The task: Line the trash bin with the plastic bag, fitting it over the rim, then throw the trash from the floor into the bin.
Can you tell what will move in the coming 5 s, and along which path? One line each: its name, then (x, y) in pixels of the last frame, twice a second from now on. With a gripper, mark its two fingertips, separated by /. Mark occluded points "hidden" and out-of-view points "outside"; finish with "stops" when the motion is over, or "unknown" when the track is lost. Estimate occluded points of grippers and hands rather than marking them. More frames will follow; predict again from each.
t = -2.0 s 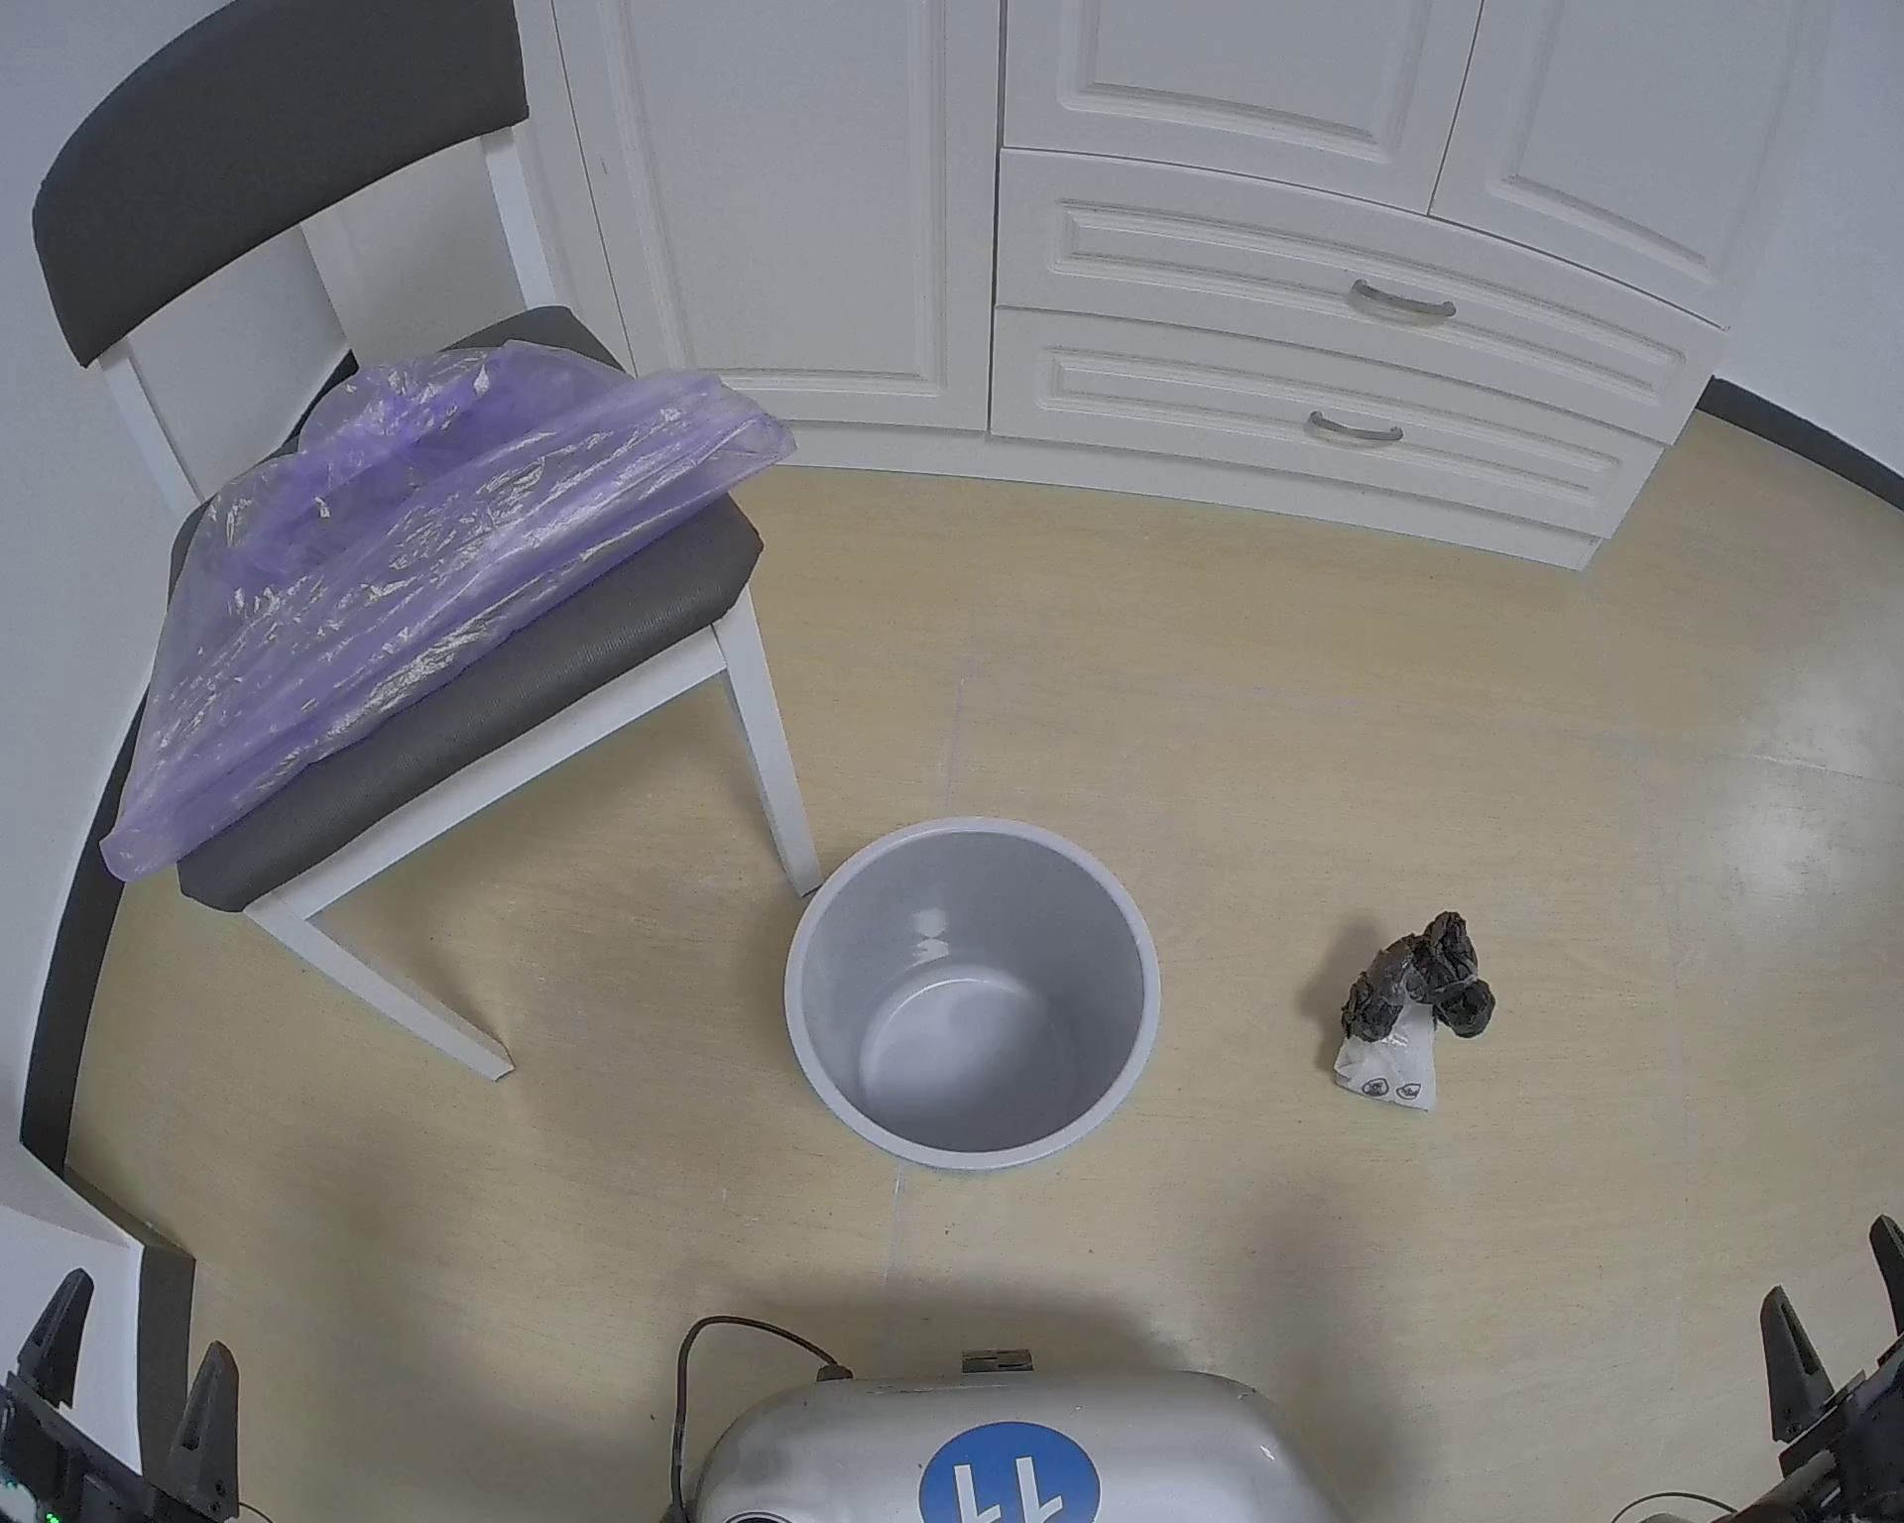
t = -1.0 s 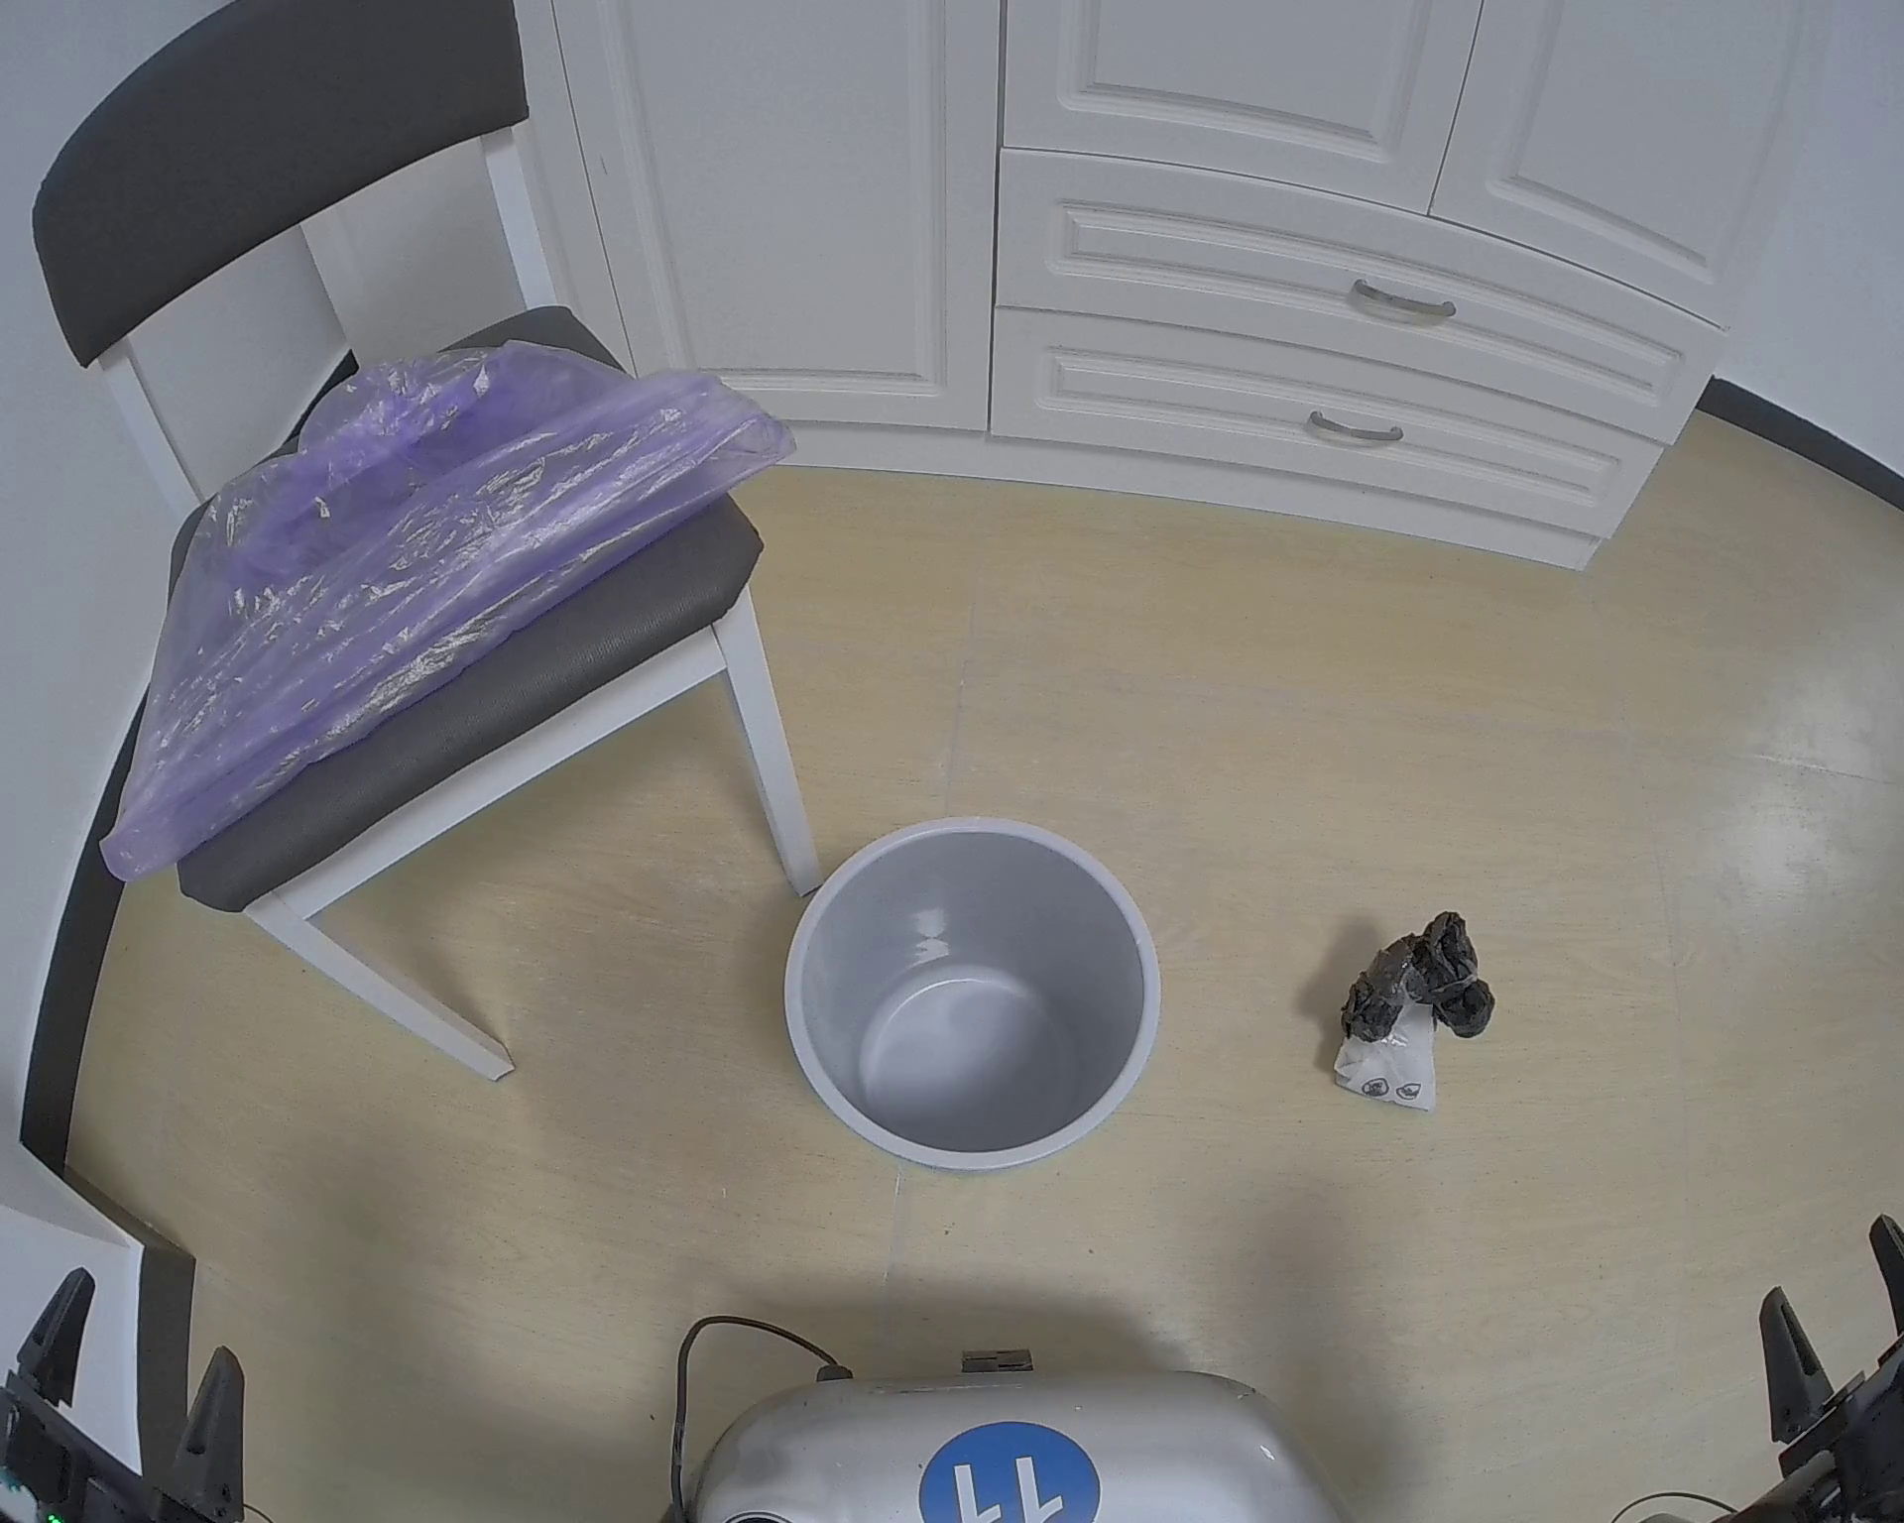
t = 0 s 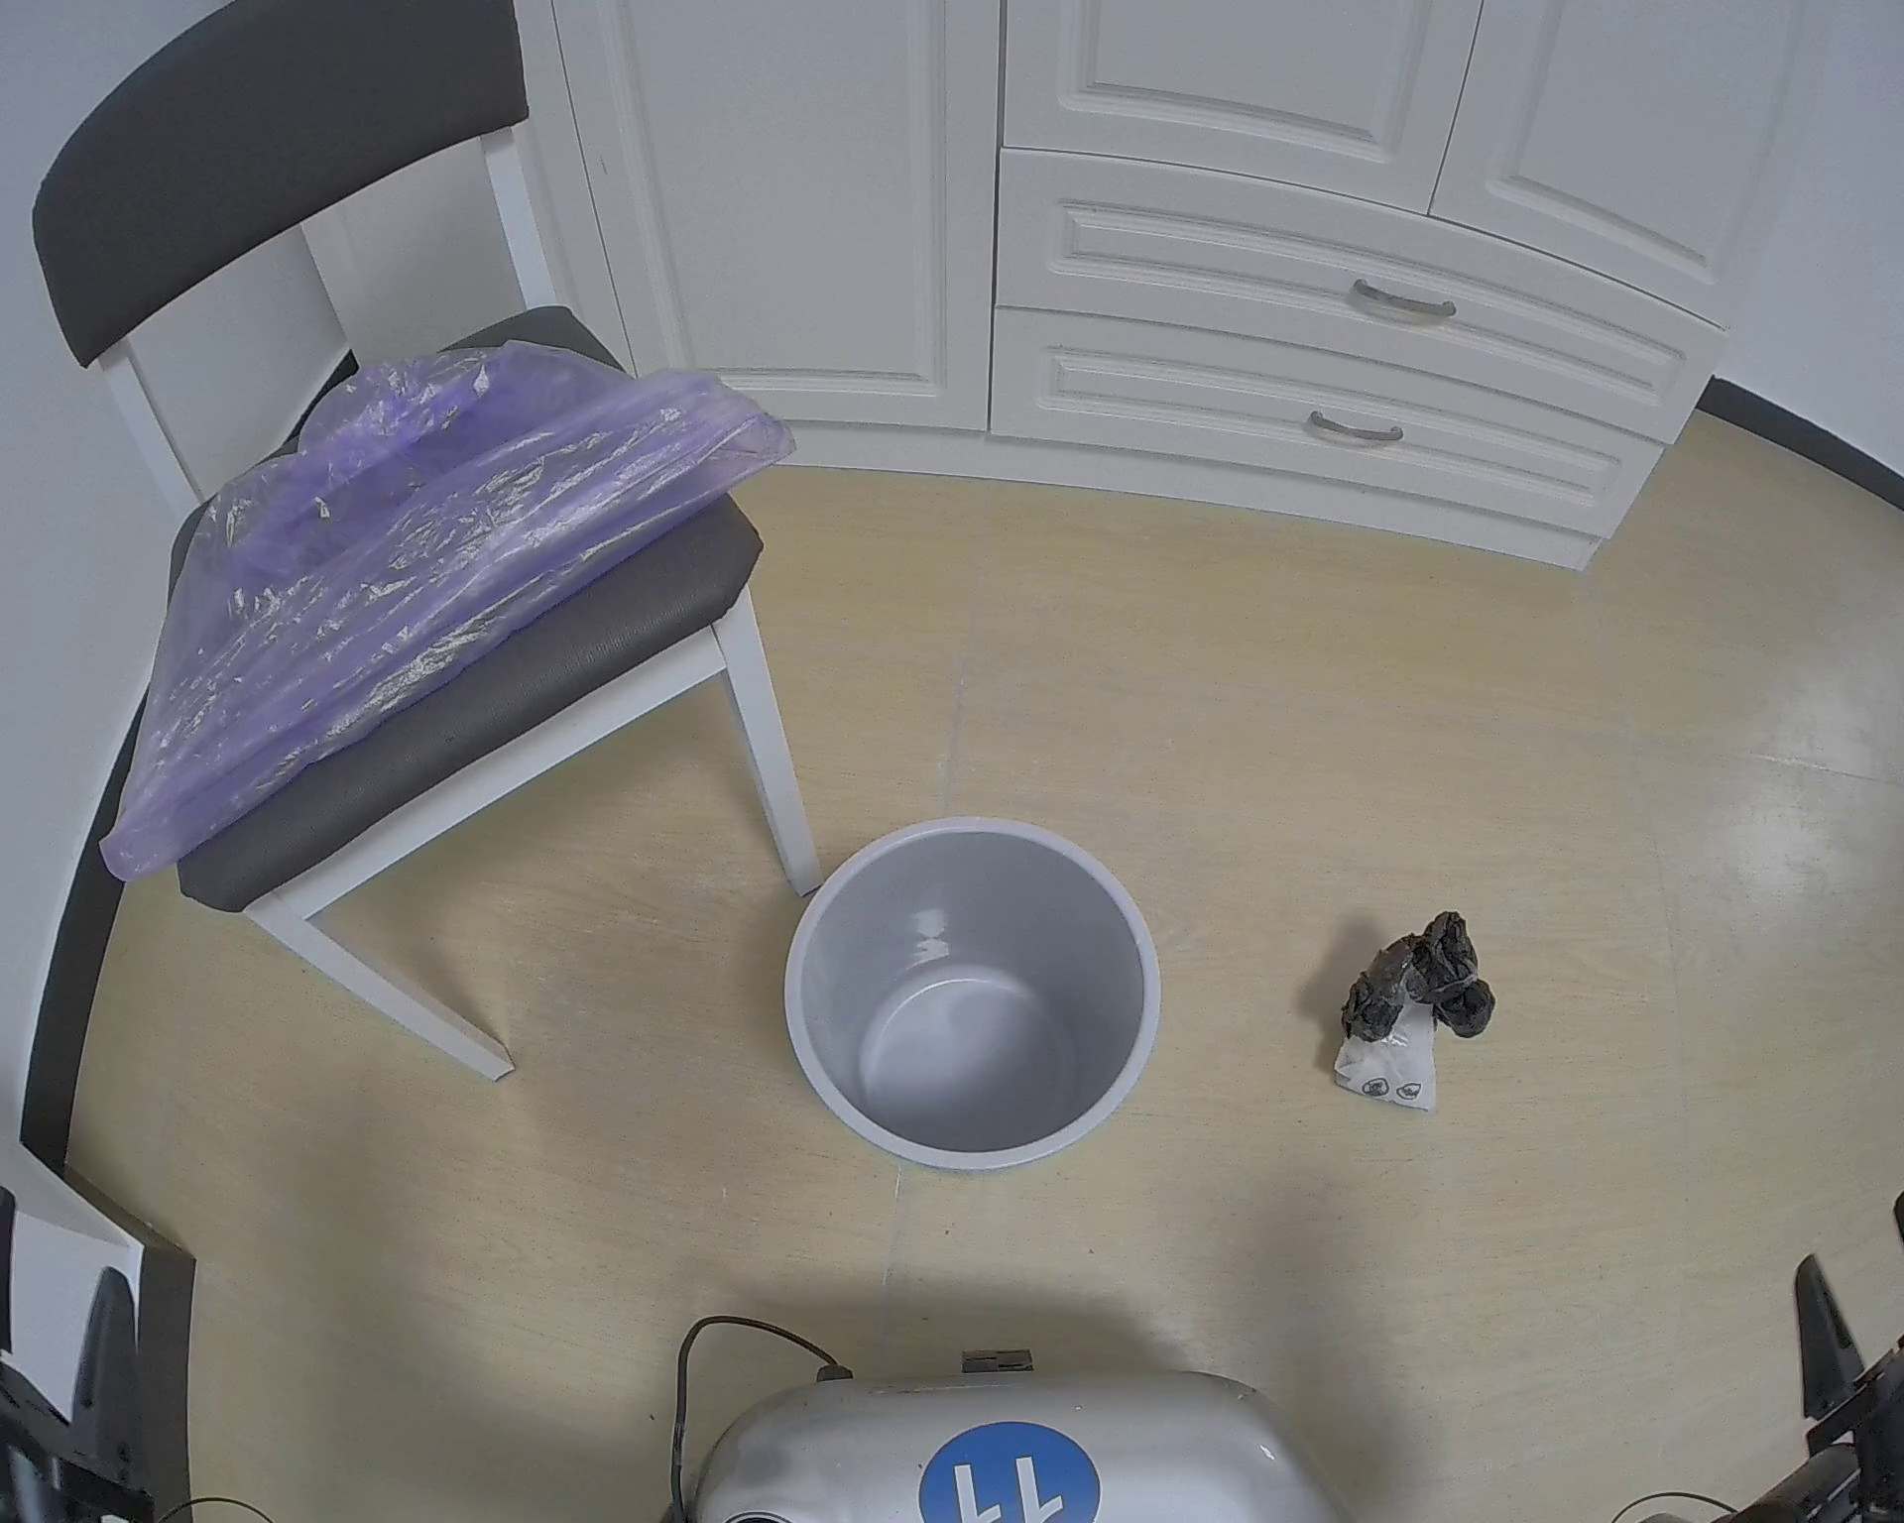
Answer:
robot's left gripper: (12, 1198)/(118, 1271) outside/(38, 1178) outside/(90, 1012) outside/(128, 911) outside/(69, 867) outside/(96, 904) (8, 883)/(109, 877) (36, 850)/(134, 831) (42, 804)/(137, 774) (57, 821)/(152, 794) (46, 756)/(139, 728)
robot's right gripper: (1803, 1266)/(1896, 1205) outside (1848, 646)/outside (1659, 652)/(1741, 714) (1582, 695)/(1687, 754) (1551, 733)/(1664, 786) stops

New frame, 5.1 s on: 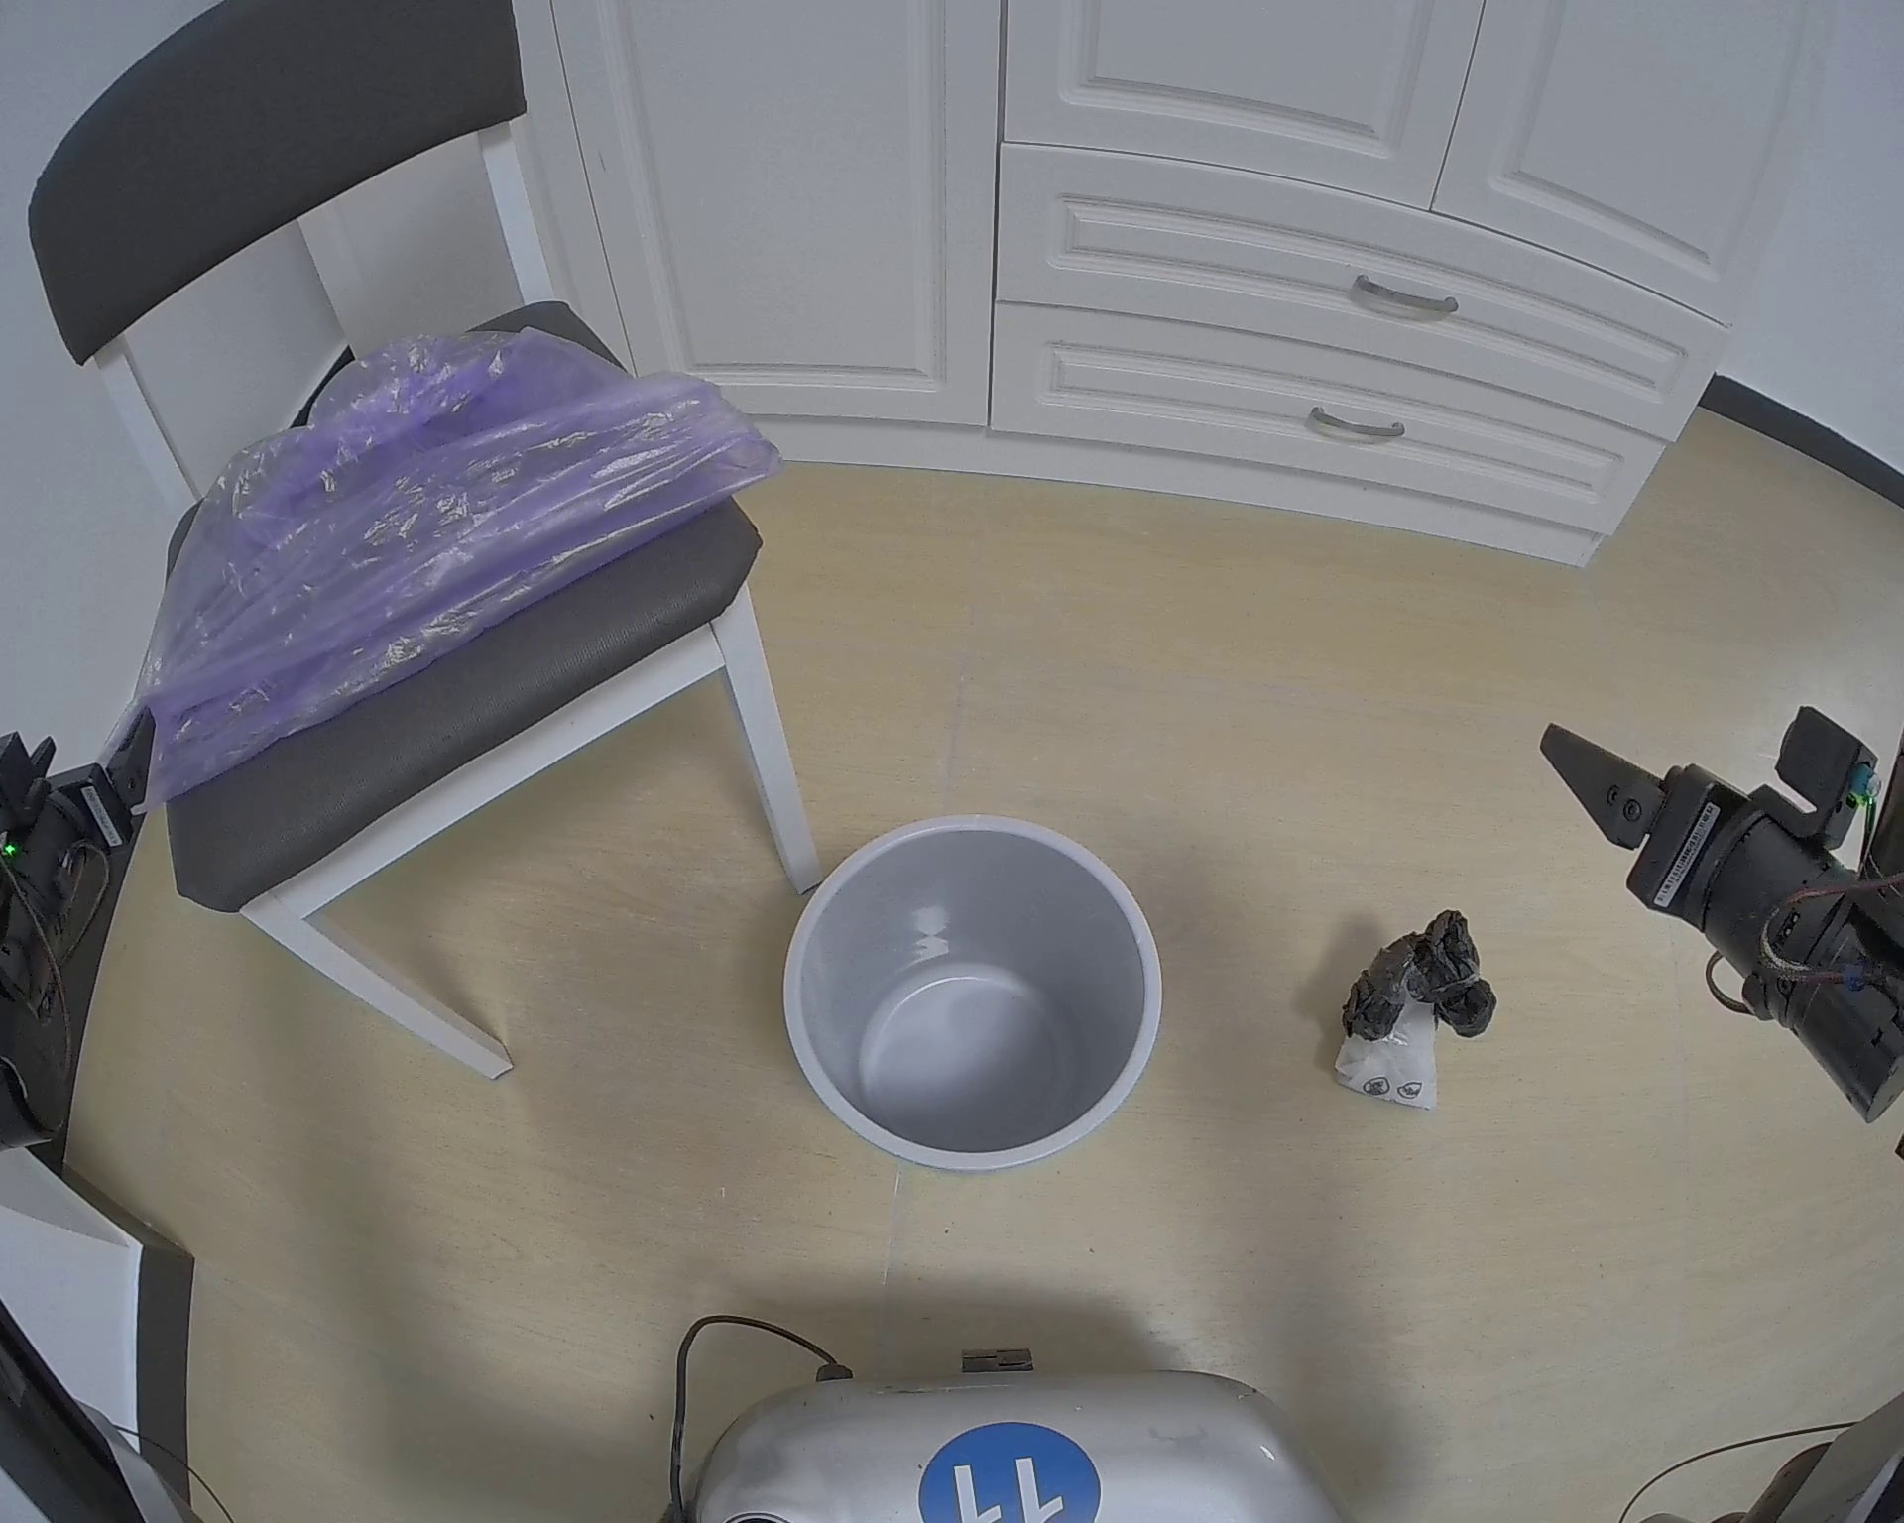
robot's left gripper: (47, 751)/(139, 720) (50, 713)/(139, 671) (35, 673)/(124, 626) (58, 742)/(139, 684) (73, 802)/(146, 734) (59, 789)/(130, 720) (64, 825)/(140, 762) (60, 849)/(138, 795) (62, 836)/(137, 780) (67, 805)/(134, 738) (65, 768)/(130, 700)
robot's right gripper: (1553, 741)/(1664, 792) (1556, 730)/(1667, 783) (1554, 734)/(1665, 786) (1551, 745)/(1663, 795) (1547, 760)/(1661, 807) (1549, 767)/(1662, 812) (1545, 792)/(1660, 831) stops

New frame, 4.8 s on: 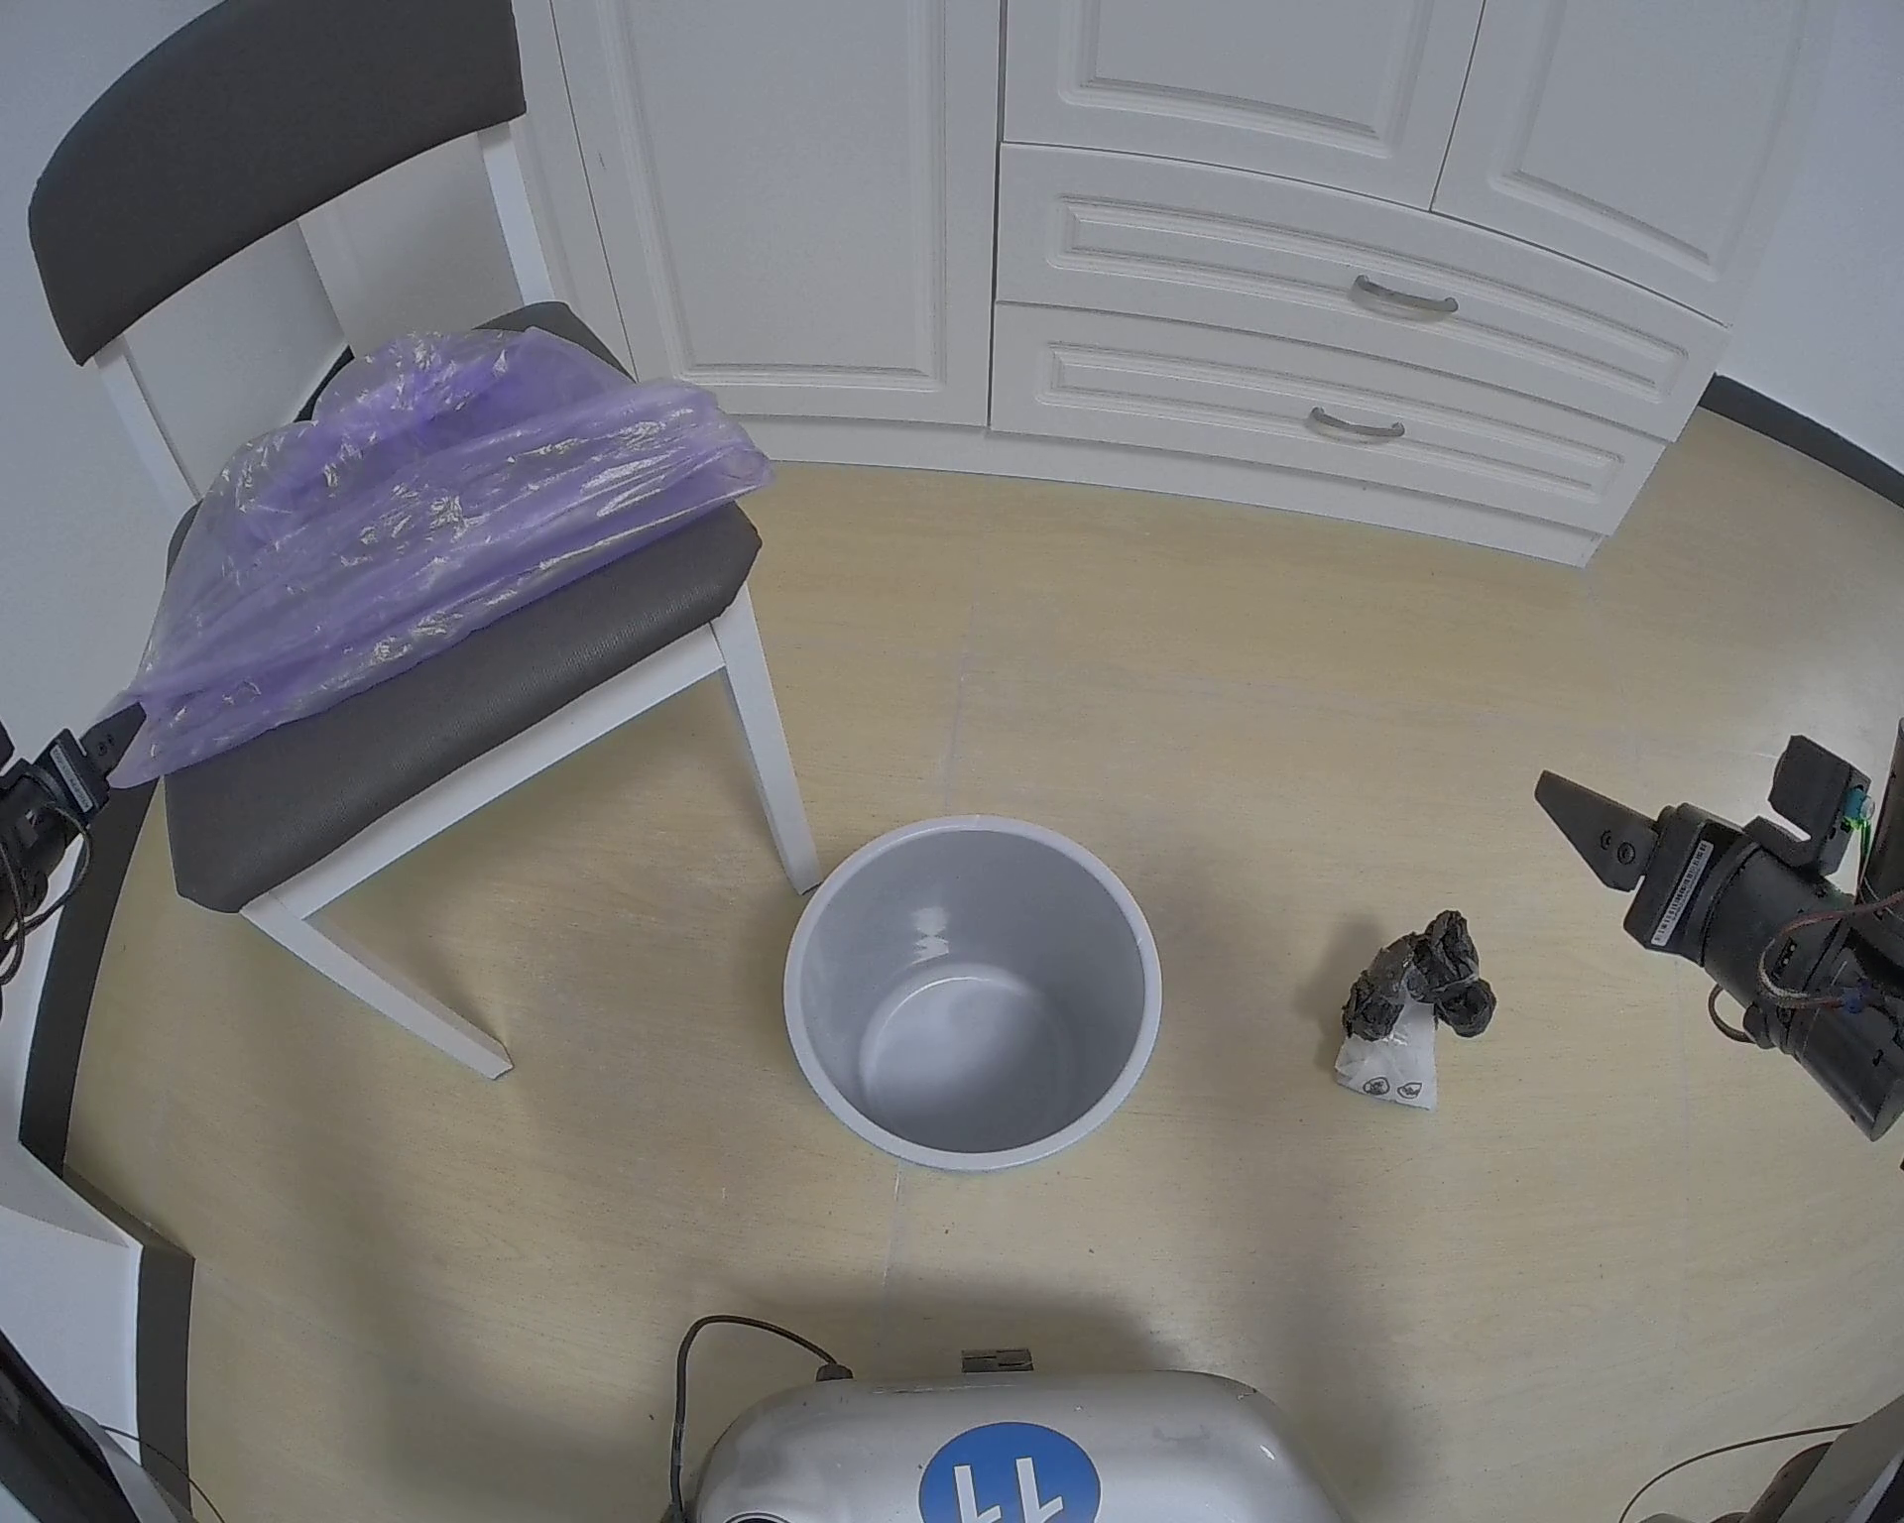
purple plastic bag: (411, 532) (406, 535) (422, 530) (445, 527) (457, 562) (460, 651) (486, 752) (527, 859) (489, 994) (462, 1130) (434, 1135)
robot's left gripper: (67, 786)/(133, 717) (97, 750)/(109, 738) (94, 714)/(97, 710) (153, 618)/(158, 615) (176, 627)/(179, 627) (116, 624)/(115, 625) (266, 825)/(264, 825) (283, 901)/(277, 902) (253, 897)/(247, 898) (222, 877)/(214, 877) (178, 857)/(169, 857)
robot's right gripper: (1547, 788)/(1663, 829) (1552, 797)/(1668, 830) (1527, 778)/(1651, 803) (1442, 784)/(1589, 782) (1385, 878)/(1541, 841) (1278, 945)/(1445, 897) (1189, 990)/(1360, 943) (1083, 1082)/(1259, 1019) (1026, 1207)/(1201, 1130) (955, 1353)/(1119, 1270) (941, 1371)/(1099, 1291)

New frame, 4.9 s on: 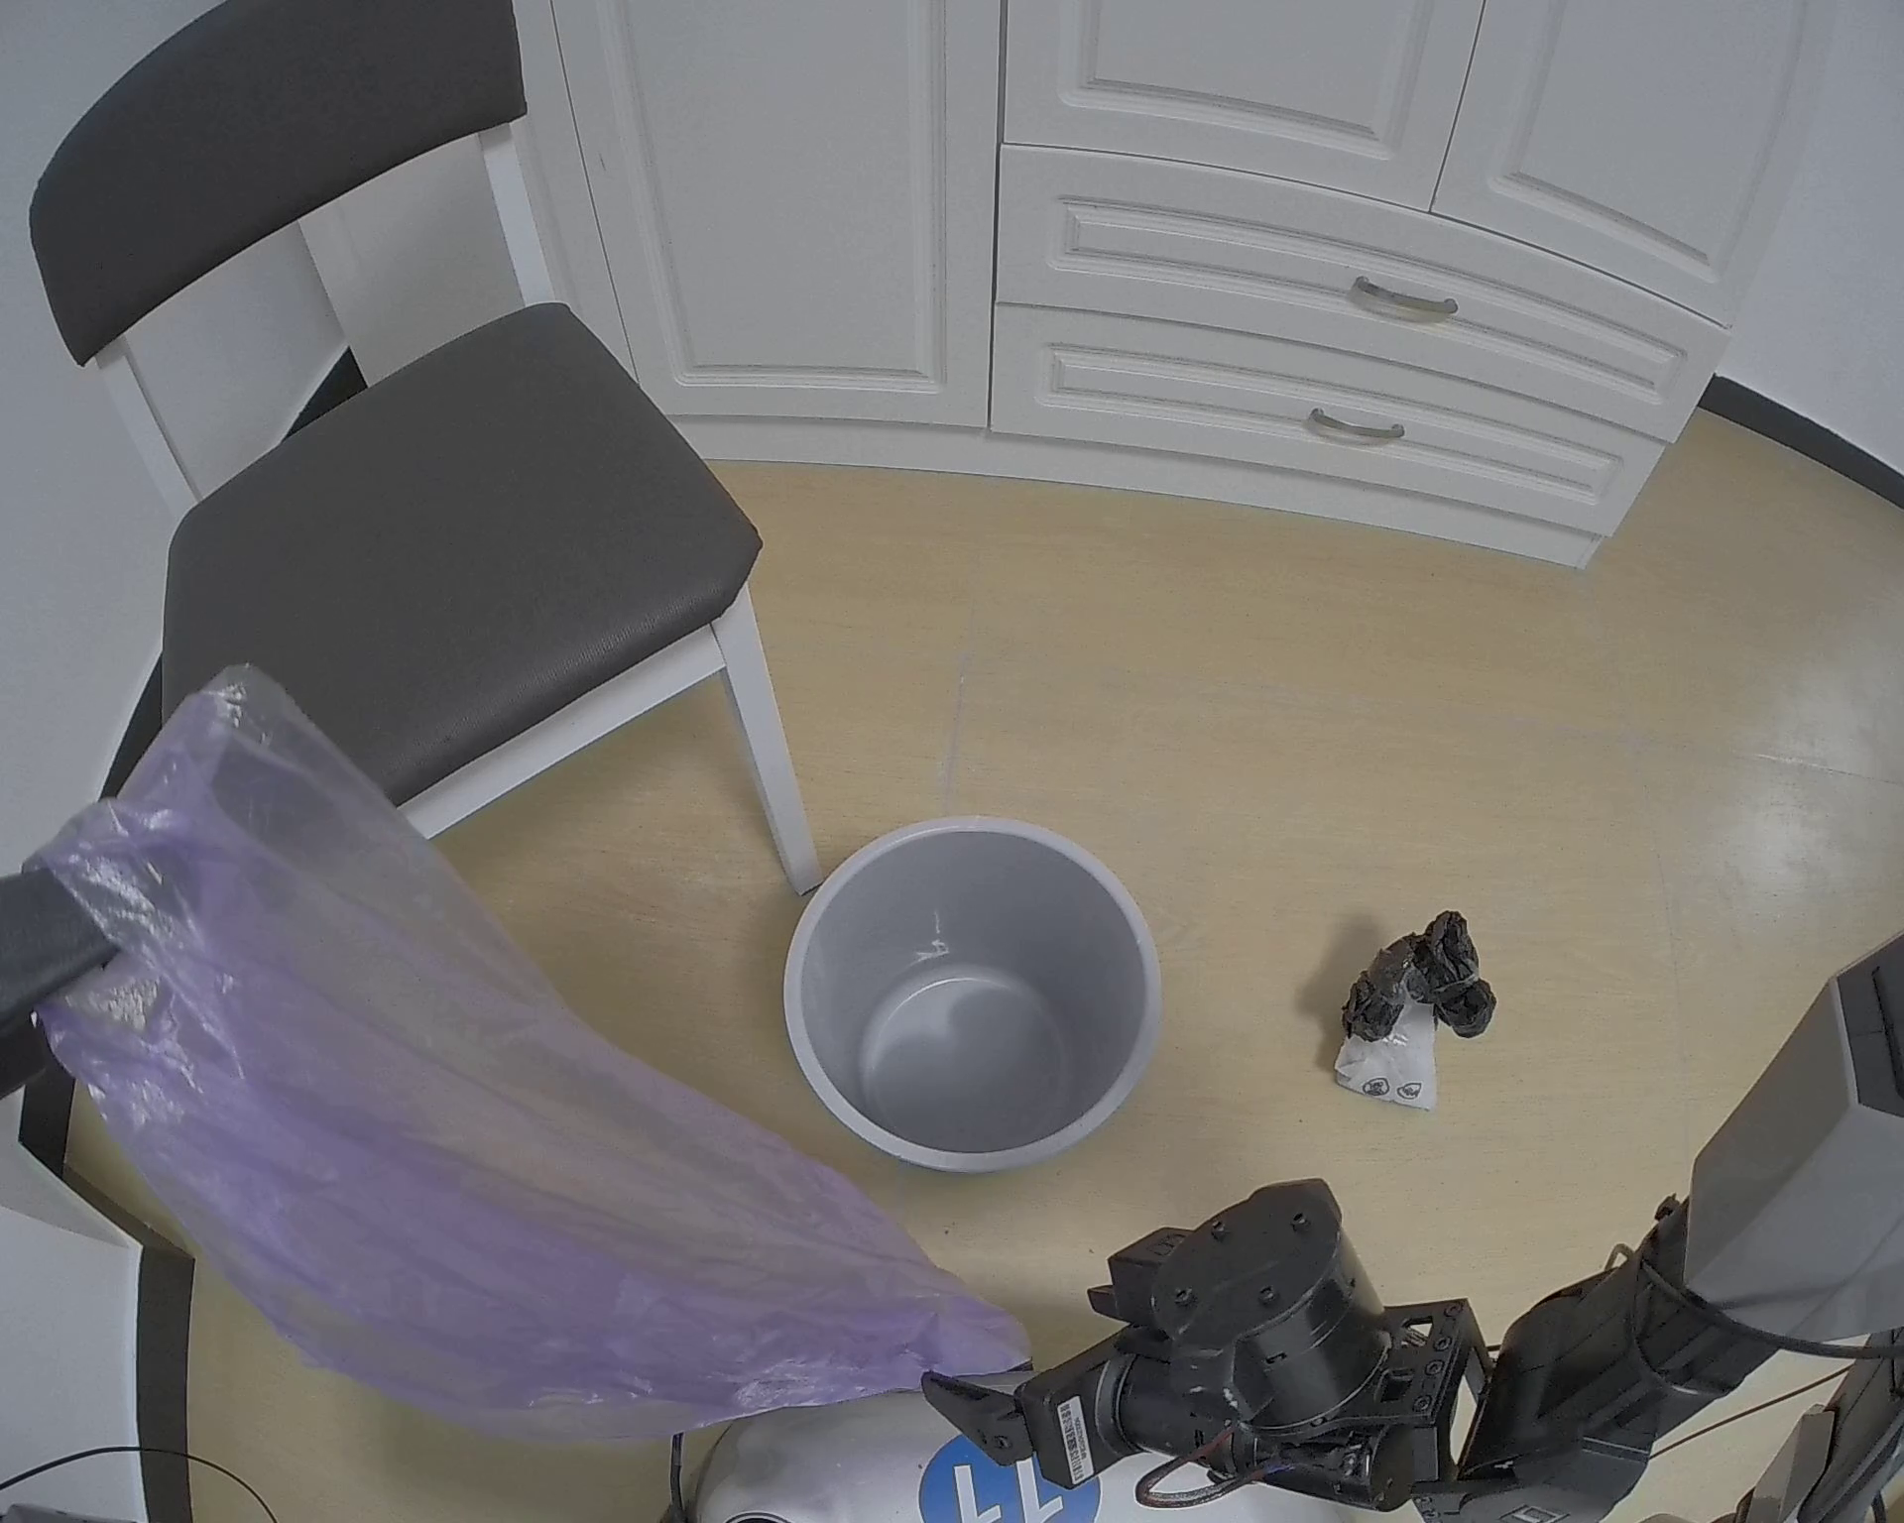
purple plastic bag: (428, 1142) (456, 1104) (485, 1071) (425, 1078) (379, 1080) (363, 1067) (359, 1049) (350, 1041) (342, 1007) (337, 951) (348, 943)
robot's left gripper: (184, 858)/(176, 858) (171, 870)/(162, 870) (167, 873)/(158, 874) (158, 861)/(148, 862) (131, 832)/(120, 832) (113, 829)/(102, 830) (107, 837)/(95, 838) (102, 776)/(89, 776) (71, 675)/(57, 670) (76, 603)/(63, 596) (72, 583)/(60, 575)
robot's right gripper: (938, 1383)/(1096, 1302) (993, 1247)/(1160, 1170) (1066, 1128)/(1233, 1061) (997, 1235)/(1165, 1155) (890, 1291)/(1049, 1224) (910, 1264)/(1065, 1212) (900, 1228)/(1056, 1186) (767, 1279)/(930, 1235) (749, 1283)/(910, 1246) (753, 1301)/(907, 1266) (758, 1300)/(910, 1268)

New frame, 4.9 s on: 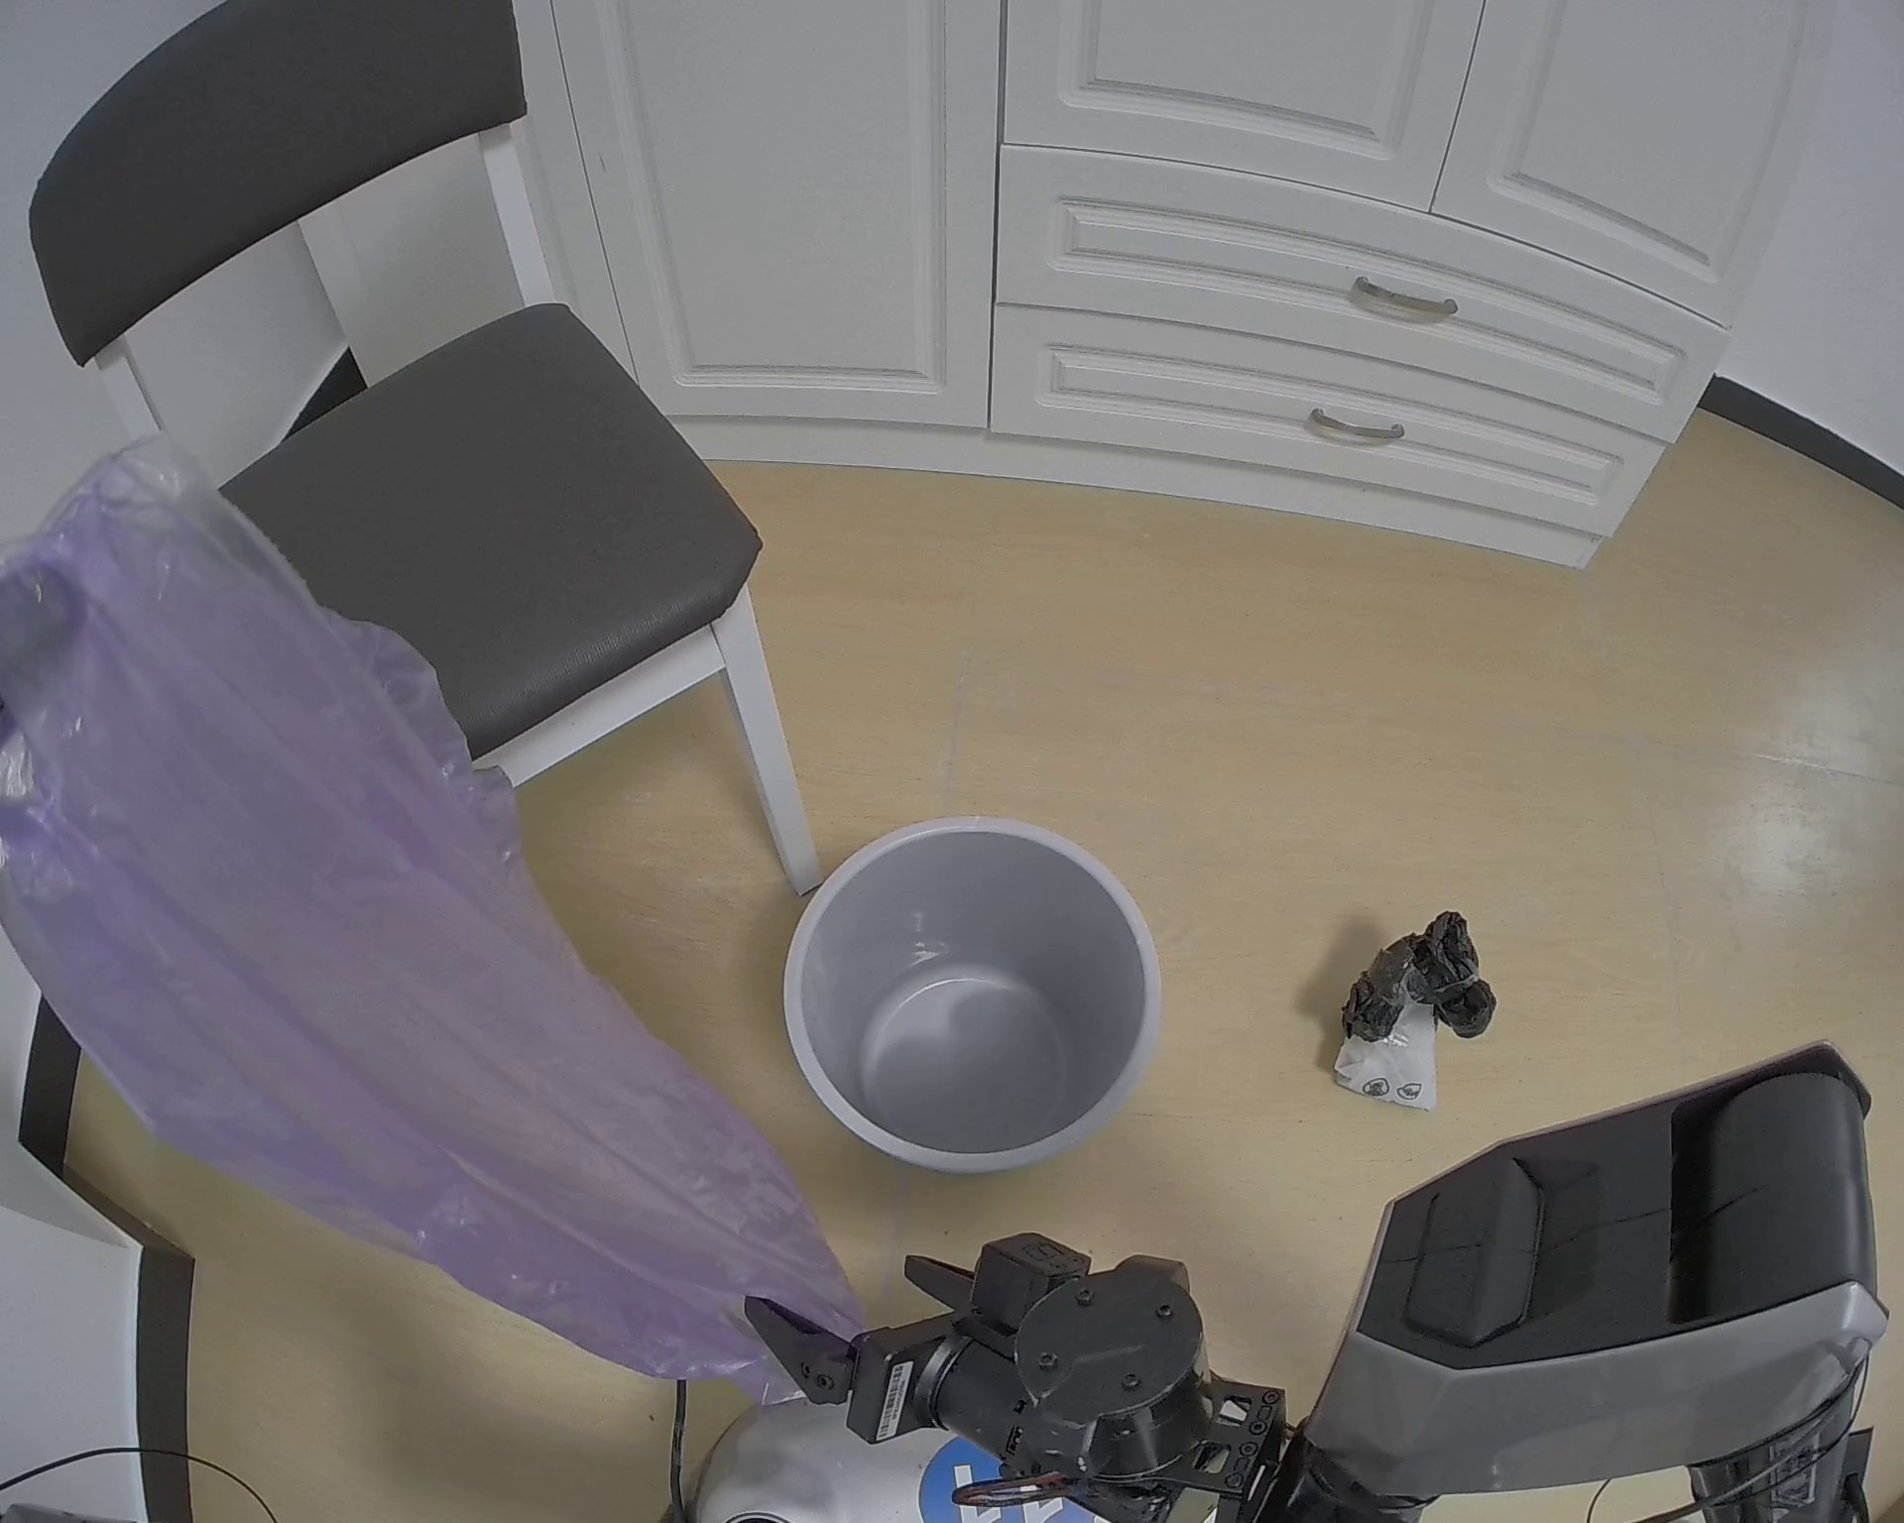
purple plastic bag: (339, 946) (384, 929) (428, 912) (519, 926) (772, 1019) (944, 1064) (1013, 1083) (1031, 1027) (1015, 1012) (1010, 1044) (990, 1079)
robot's left gripper: (74, 586)/(62, 578) (55, 553)/(42, 544) (65, 562)/(52, 553) (166, 661)/(156, 655) (436, 899)/(436, 899) (645, 1020)/(651, 1021) (547, 1002)/(556, 1006) (483, 945)/(492, 947) (445, 903)/(454, 906) (457, 898)/(466, 901) (519, 950)/(528, 955)
robot's right gripper: (758, 1301)/(910, 1268) (753, 1290)/(903, 1257) (846, 1245)/(854, 1243) (1033, 1139)/(1042, 1137) (1273, 875)/(1281, 875) (1344, 857)/(1352, 855) (1444, 1028)/(1452, 1021) (1511, 1039)/(1519, 1032) (1526, 1067)/(1533, 1060) (1523, 1063)/(1530, 1056) (1472, 1098)/(1479, 1089)

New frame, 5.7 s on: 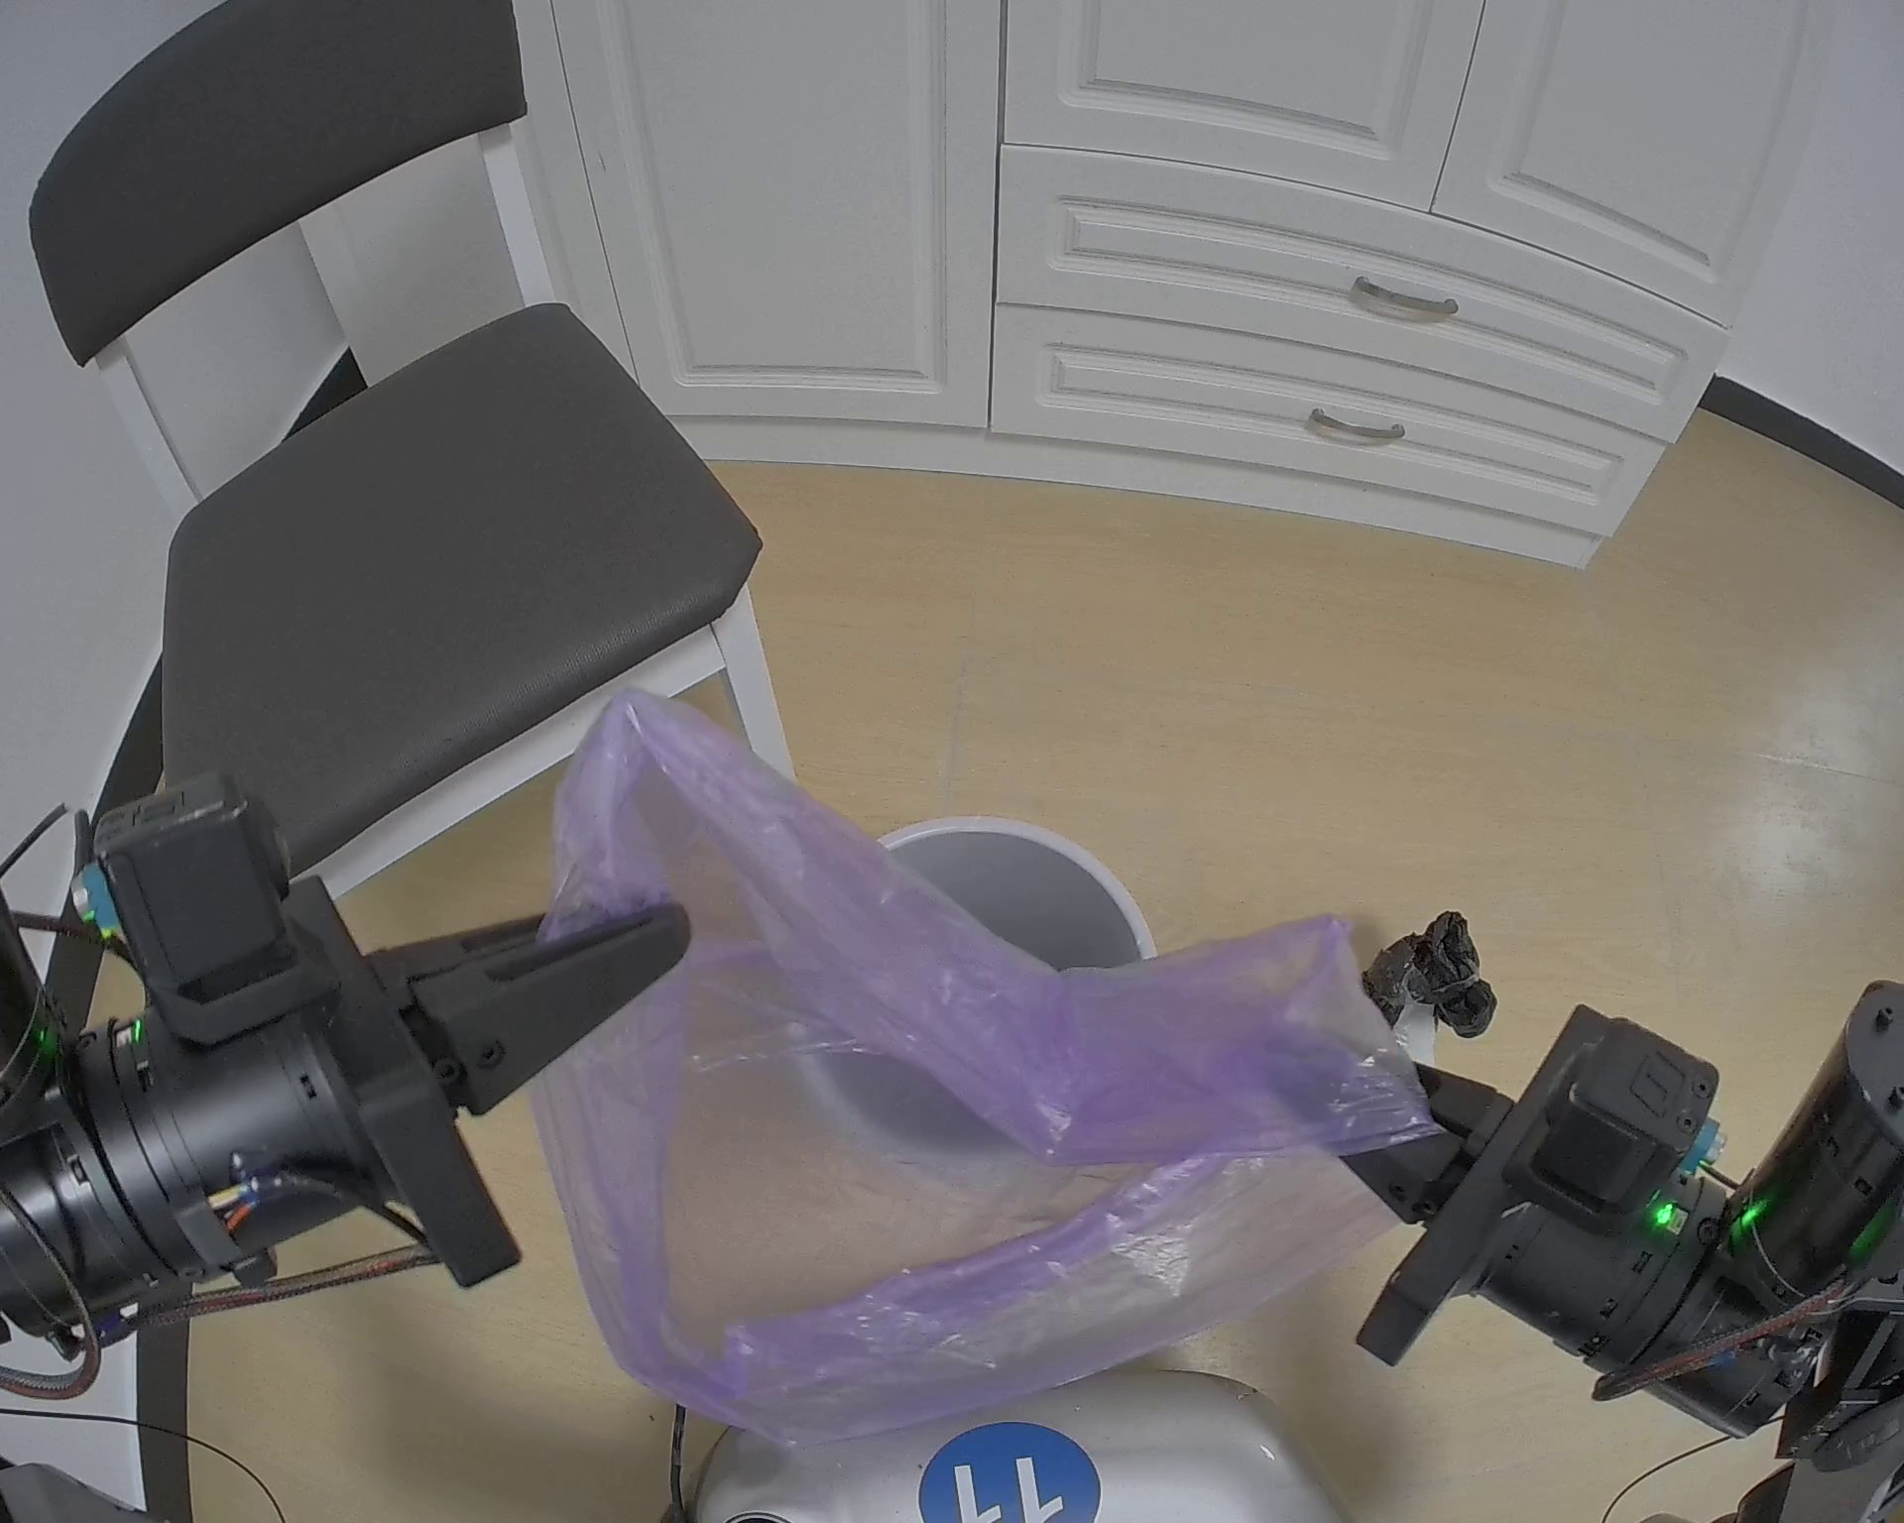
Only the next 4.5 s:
purple plastic bag: (925, 1110) (912, 1062) (956, 1007) (961, 973) (973, 854) (1003, 854) (1013, 853) (1024, 852) stops
robot's left gripper: (666, 914)/(677, 921) (544, 797)/(553, 800) (423, 834)/(432, 839) (424, 775)/(433, 779) (457, 653)/(467, 656) (491, 673)/(500, 676) (534, 647)/(543, 650) (807, 683)/(818, 688) (1003, 766)/(1015, 770) (1087, 779)/(1099, 782)
robot's right gripper: (1278, 1062)/(1288, 1052) (1336, 945)/(1345, 938) (1444, 976)/(1451, 968) (1435, 961)/(1443, 954) (1421, 941)/(1429, 933) (1467, 895)/(1474, 887) (1431, 892)/(1438, 883) (1319, 912)/(1326, 903) (1215, 772)/(1224, 768) (1143, 806)/(1152, 805)

